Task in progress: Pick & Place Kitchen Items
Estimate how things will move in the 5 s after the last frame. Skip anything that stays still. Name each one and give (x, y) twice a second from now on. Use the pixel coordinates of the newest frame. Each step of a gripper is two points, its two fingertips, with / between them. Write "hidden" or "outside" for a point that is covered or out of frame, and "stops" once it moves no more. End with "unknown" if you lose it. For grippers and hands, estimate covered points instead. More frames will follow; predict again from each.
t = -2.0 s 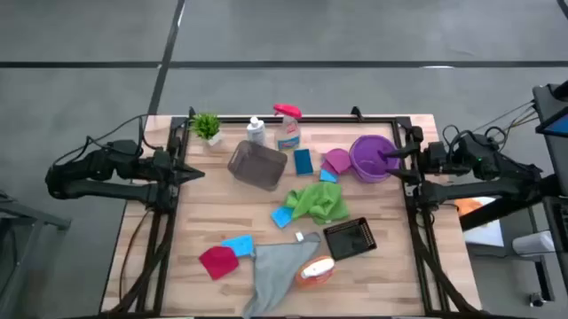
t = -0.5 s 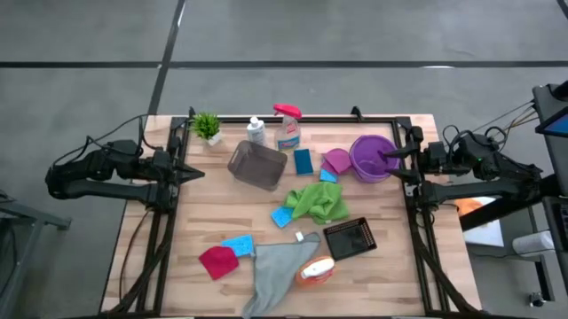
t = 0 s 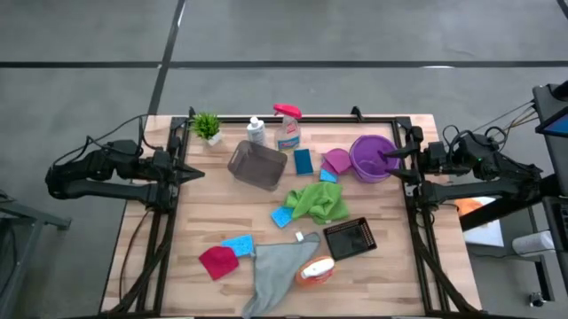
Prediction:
clear spray bottle with pink trigger: (288, 129) (288, 129) (288, 129) (288, 129) (288, 129) (288, 129) (288, 129) (288, 129) (288, 127) (286, 129) (280, 141)
robot's left gripper: (206, 173)/(206, 173) (206, 166)/(206, 166) (209, 161)/(209, 161) (222, 157)/(223, 163) (228, 142)/(236, 162) (231, 146)/(238, 163) stops
robot's right gripper: (382, 170)/(380, 158) (383, 167)/(381, 154) (369, 167)/(368, 154) (333, 173)/(334, 162) (307, 166)/(311, 143) (298, 132)/(301, 111) (290, 118)/(293, 99) (290, 122)/(292, 105) (291, 115)/(292, 109) (297, 103)/(298, 96) (286, 131)/(284, 124)

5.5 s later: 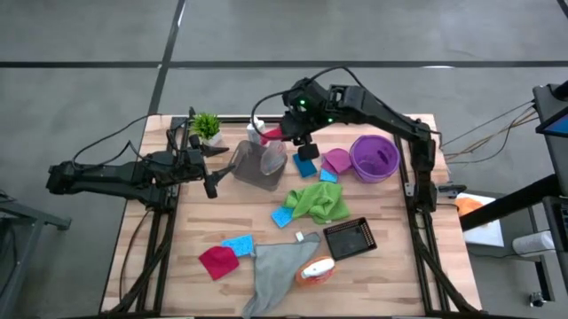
clear spray bottle with pink trigger: (273, 152) (277, 161) stops
robot's right gripper: (282, 140)/(280, 133) (281, 148)/(278, 142) (279, 155)/(275, 148) (280, 158)/(273, 137) (283, 145)/(277, 128) (283, 174)/(276, 158) (289, 208)/(282, 192) (304, 236)/(297, 219) (322, 262)/(315, 245) (319, 277)/(312, 260) (316, 284)/(310, 267)

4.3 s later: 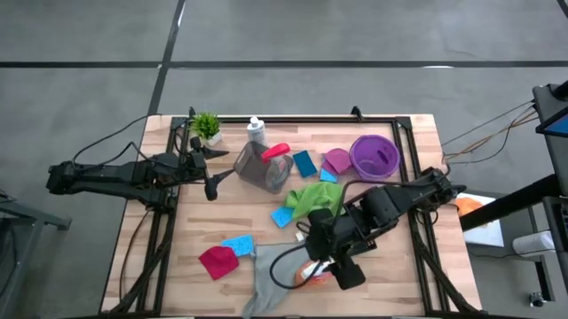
orange spray bottle with white trigger: (315, 271) (314, 271) (313, 271) (315, 270) (299, 270) (263, 277) (221, 277) (231, 214) (241, 199) (245, 190) (240, 190)
robot's left gripper: (229, 152)/(235, 169) (229, 152)/(235, 169) (229, 152)/(235, 169) (229, 152)/(235, 169) (229, 152)/(235, 169) (232, 159)/(235, 177) (218, 157)/(221, 174) (213, 154)/(218, 170) (215, 153)/(221, 168) (223, 171)/(225, 188) (233, 179)/(234, 198)
robot's right gripper: (324, 272)/(316, 255) (317, 281)/(310, 263) (317, 280)/(312, 266) (320, 274)/(317, 268) (316, 266)/(313, 259) (285, 275)/(281, 269) (252, 266)/(248, 261) (257, 210)/(254, 204) (265, 181)/(263, 175) (260, 184)/(258, 178) (259, 186)/(257, 180)

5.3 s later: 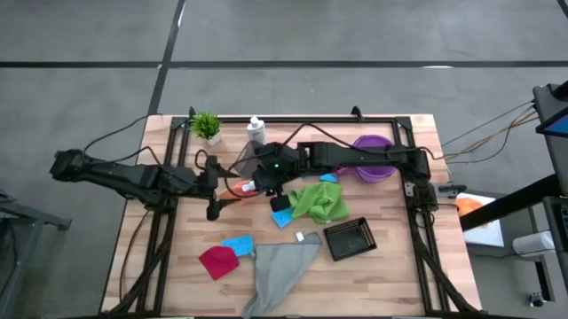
orange spray bottle with white trigger: (236, 191) (231, 189) (229, 186) (228, 182) (230, 169) (229, 159) (242, 153) (257, 150) (264, 157) stops
robot's left gripper: (240, 176)/(241, 199) (247, 173)/(252, 194) (249, 178)/(251, 185) (244, 175)/(246, 183) (233, 155)/(237, 162) (219, 142)/(224, 147) (237, 137)/(243, 141) (256, 135)/(262, 139) (261, 139)/(267, 142) (260, 139)/(269, 143) (255, 136)/(272, 145)
robot's right gripper: (253, 189)/(252, 184) (249, 189)/(247, 184) (246, 189)/(244, 183) (236, 206)/(228, 179) (232, 229)/(221, 205) (260, 233)/(251, 212) (297, 232)/(291, 210) (302, 237)/(296, 215) stops

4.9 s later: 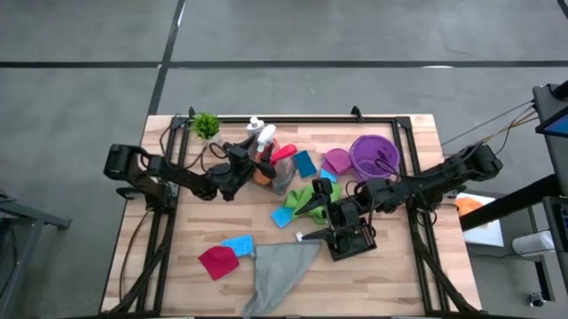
robot's left gripper: (256, 136)/(272, 144) (251, 135)/(267, 147) (244, 143)/(251, 149) (243, 154)/(244, 154) (243, 152)/(243, 152) (242, 152)/(243, 152) (243, 152)/(243, 153) (244, 154)/(244, 154) (244, 154)/(244, 154) (239, 154)/(239, 155) (230, 136)/(243, 149)
robot's right gripper: (301, 237)/(296, 215) (301, 237)/(295, 216) (286, 208)/(286, 192) (271, 151)/(272, 151) (257, 131)/(257, 131) (250, 144)/(250, 144) (247, 145)/(247, 145) (235, 157)/(235, 153) (236, 184)/(230, 154) (282, 198)/(283, 177) (304, 214)/(301, 198)

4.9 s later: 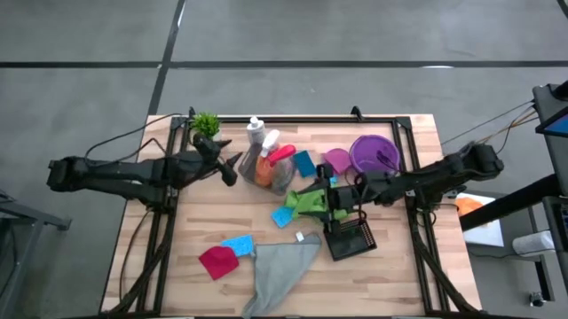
white bottle: (257, 133) (257, 133) (257, 133) (257, 133) (257, 133) (257, 133) (257, 132) (248, 124) (249, 136) (251, 150) (254, 156)
robot's left gripper: (231, 140)/(242, 152) (237, 126)/(246, 138) (242, 115)/(247, 124) (249, 116)/(253, 125) (252, 116)/(256, 125) (253, 119)/(257, 127) (254, 119)/(256, 124) (242, 107)/(246, 111) (240, 123)/(244, 127) (248, 133)/(252, 138) (256, 144)/(260, 148)
robot's right gripper: (298, 213)/(296, 196) (317, 214)/(315, 198) (316, 218)/(314, 202) stops

